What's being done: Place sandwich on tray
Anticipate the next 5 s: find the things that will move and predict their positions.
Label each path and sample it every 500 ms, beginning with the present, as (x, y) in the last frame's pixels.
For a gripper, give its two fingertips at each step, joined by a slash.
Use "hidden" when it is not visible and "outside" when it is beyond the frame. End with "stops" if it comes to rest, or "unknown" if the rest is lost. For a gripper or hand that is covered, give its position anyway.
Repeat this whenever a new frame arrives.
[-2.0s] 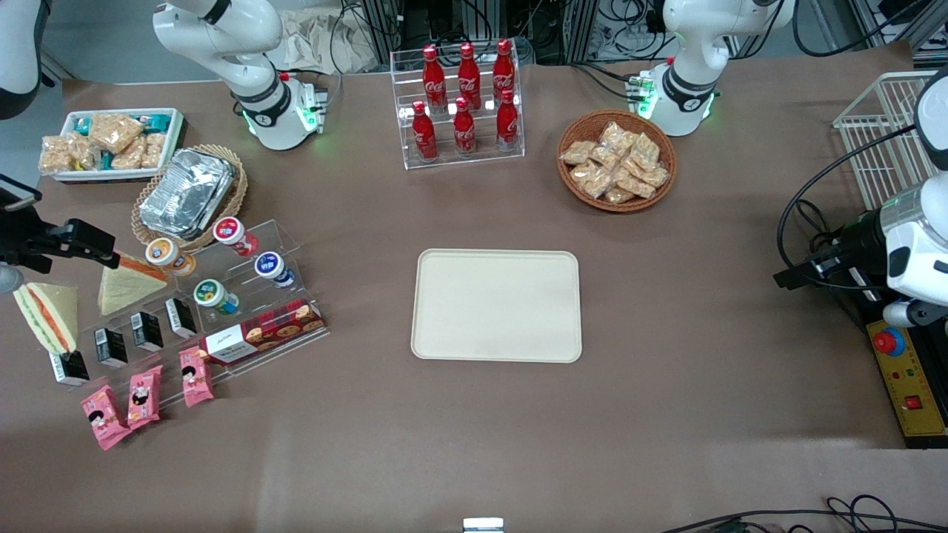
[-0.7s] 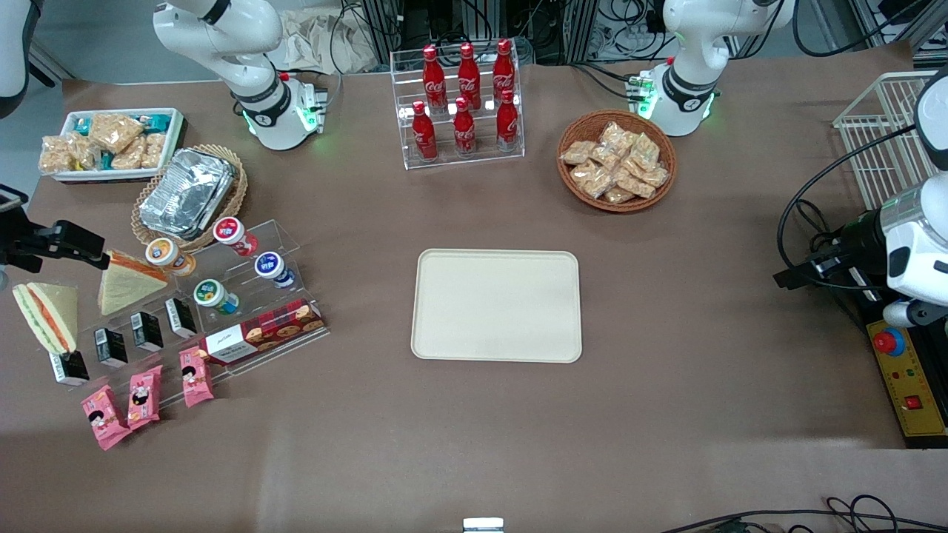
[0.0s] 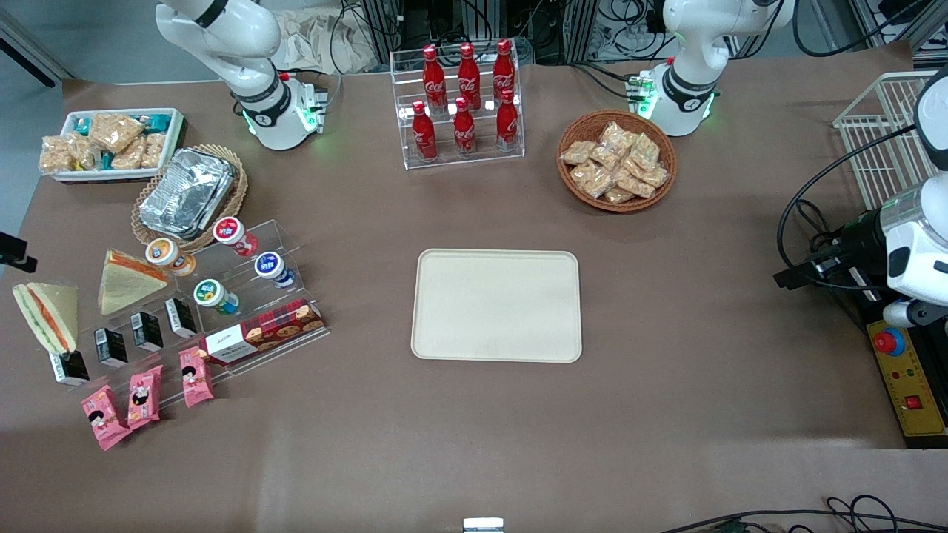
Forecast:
wrapped triangular sandwich: (49, 315) (49, 315) (49, 315) (49, 315) (49, 315) (49, 315) (51, 315) (51, 316) (24, 318) (33, 314) (109, 314)
gripper: outside/(35, 267) outside/(25, 272) outside/(28, 282) outside/(43, 288) (15, 309)/(61, 291) (19, 306)/(64, 288) (28, 307)/(69, 291) (43, 306)/(61, 299) (11, 305)/(25, 299) (9, 300)/(24, 293) (87, 301)/(101, 291)

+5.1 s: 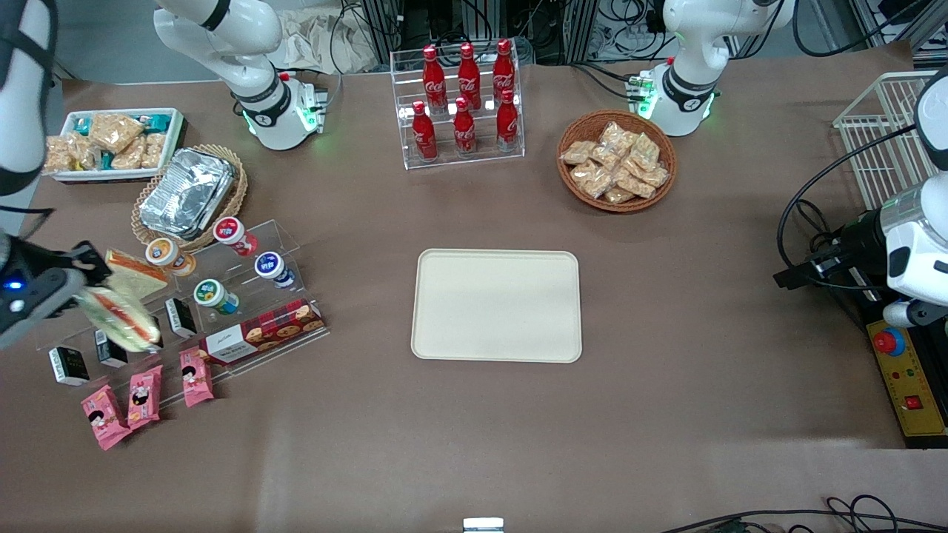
wrapped triangular sandwich: (118, 314) (249, 296) (332, 289) (369, 297) (429, 303) (485, 306) (487, 316) (481, 328) stops
gripper: (99, 302)/(112, 291) (242, 284)/(252, 271) (304, 281)/(312, 267) (327, 293)/(335, 280) (410, 294)/(415, 281) (464, 300)/(467, 289) (461, 324)/(464, 313) (456, 331)/(460, 320) (458, 333)/(462, 321) (459, 341)/(468, 312) (455, 337)/(471, 299)

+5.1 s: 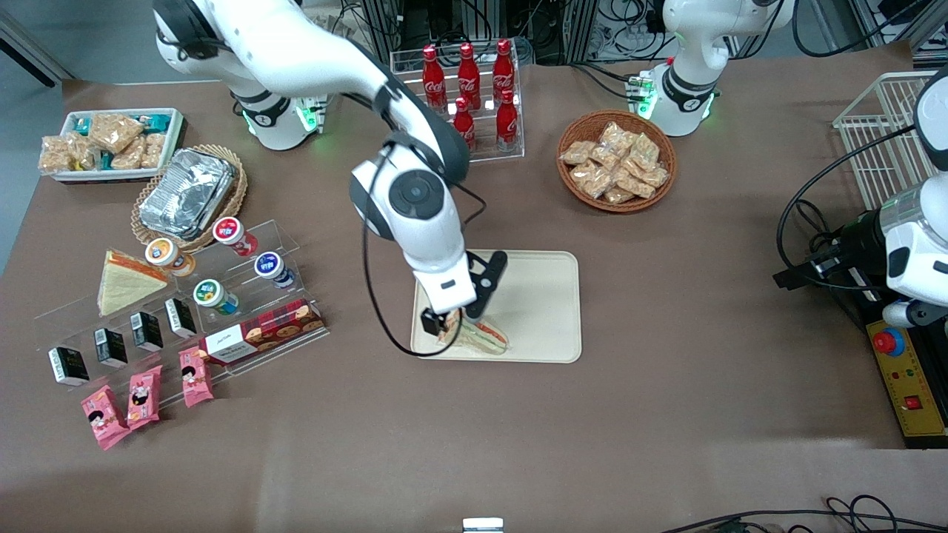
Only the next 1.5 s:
gripper: (442, 327)/(463, 288) (339, 308)/(378, 271) (223, 297)/(277, 266) (102, 271)/(163, 249)

